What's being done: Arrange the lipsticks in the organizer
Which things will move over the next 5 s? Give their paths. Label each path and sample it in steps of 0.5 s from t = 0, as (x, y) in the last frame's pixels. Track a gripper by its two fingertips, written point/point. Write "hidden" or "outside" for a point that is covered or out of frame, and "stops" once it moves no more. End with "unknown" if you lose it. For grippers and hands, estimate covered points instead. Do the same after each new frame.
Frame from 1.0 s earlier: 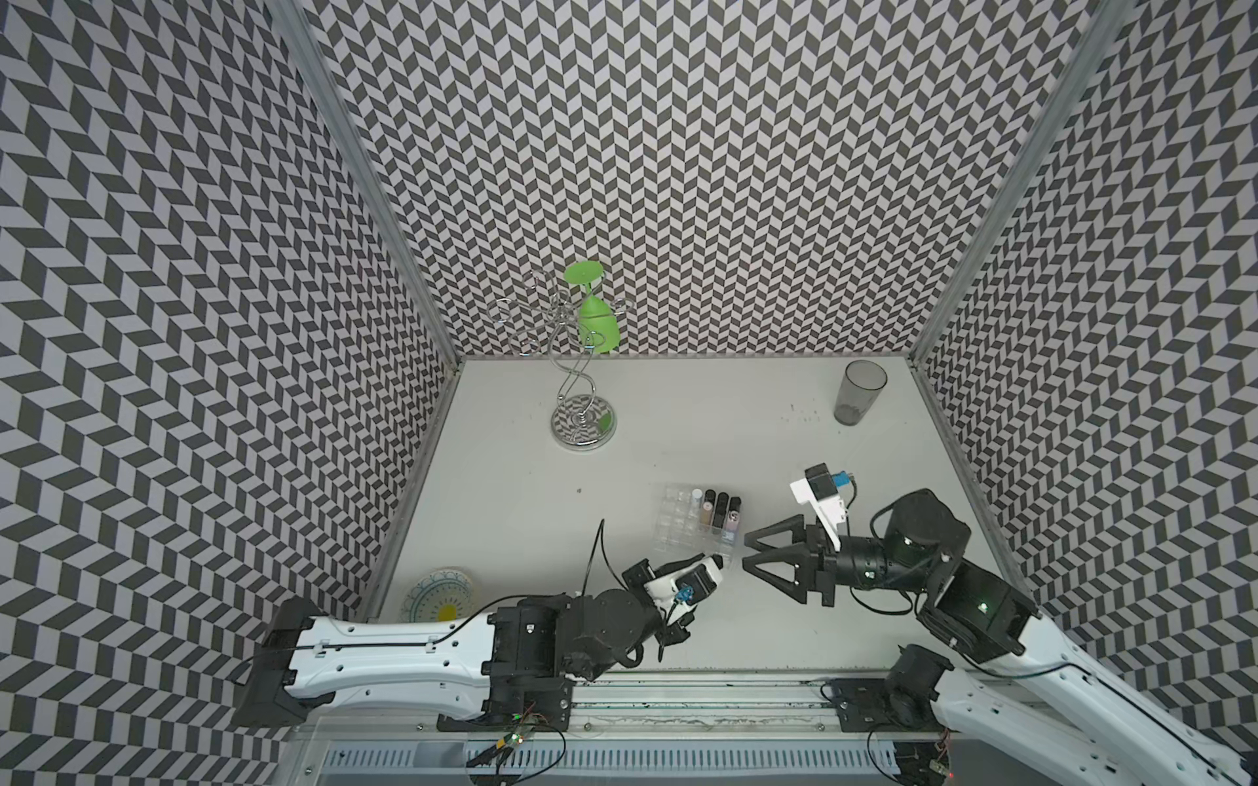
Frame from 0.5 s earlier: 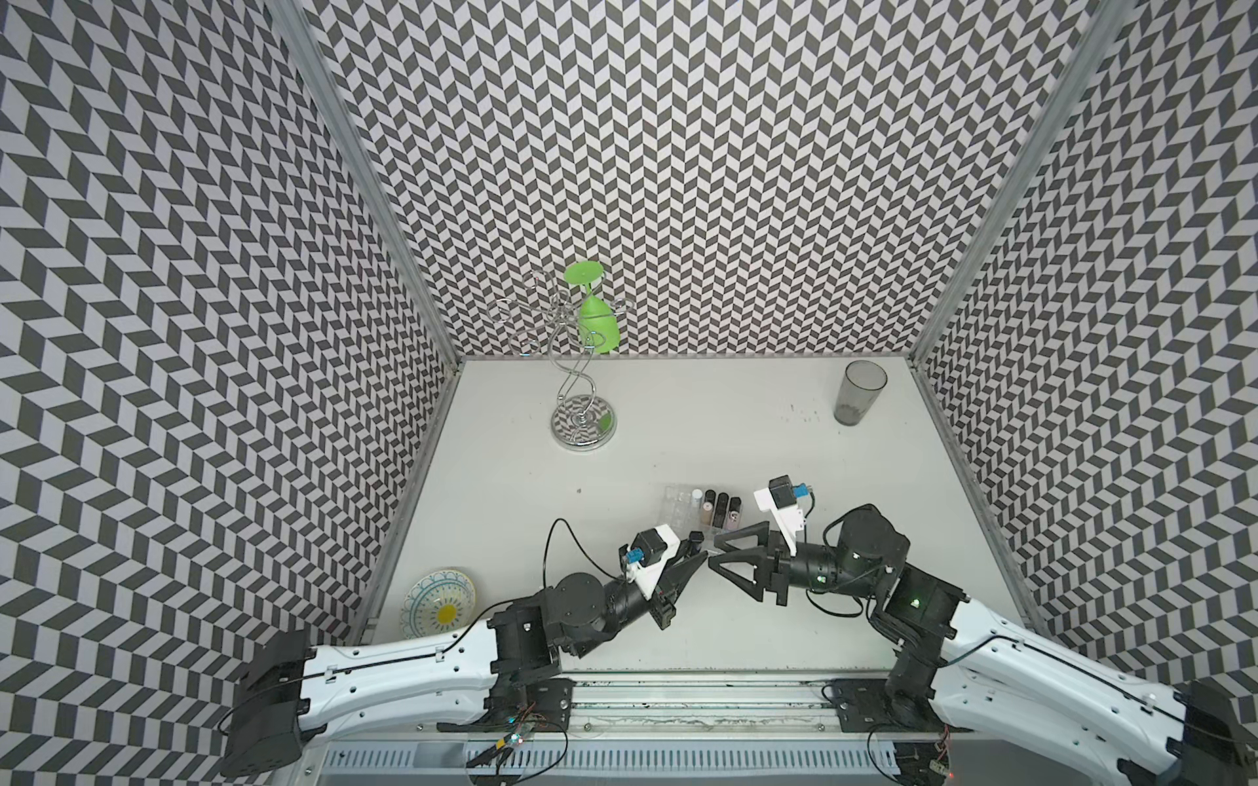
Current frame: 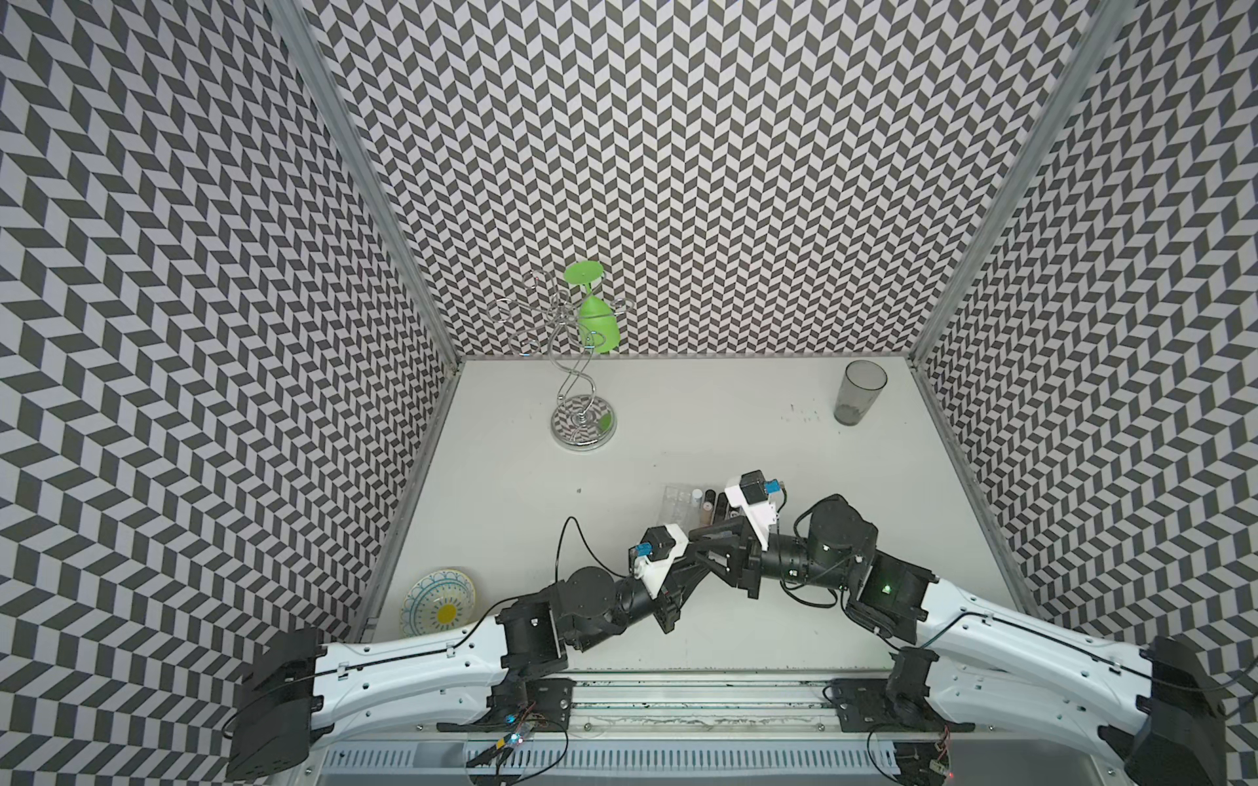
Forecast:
black lipstick: (698, 542) (695, 533) (694, 519) (687, 506) (680, 500) (680, 501) (682, 503) hidden (694, 511) stops
left gripper: (694, 544)/(706, 552) (658, 538)/(706, 551) (617, 510)/(666, 521) (611, 501)/(658, 509) (615, 501)/(662, 510) (620, 501)/(664, 511) (620, 500)/(664, 510) (605, 490)/(651, 498) (523, 448)/(570, 443) (495, 463)/(543, 461) (497, 454)/(544, 452)
right gripper: (692, 544)/(692, 533) (689, 531)/(695, 523) (689, 515)/(699, 509) (682, 500)/(693, 495) (674, 494)/(686, 490) (675, 495)/(686, 491) (674, 496)/(692, 490) (673, 490)/(716, 476) (729, 436)/(778, 423) (798, 460)/(846, 452) (830, 449)/(879, 451)

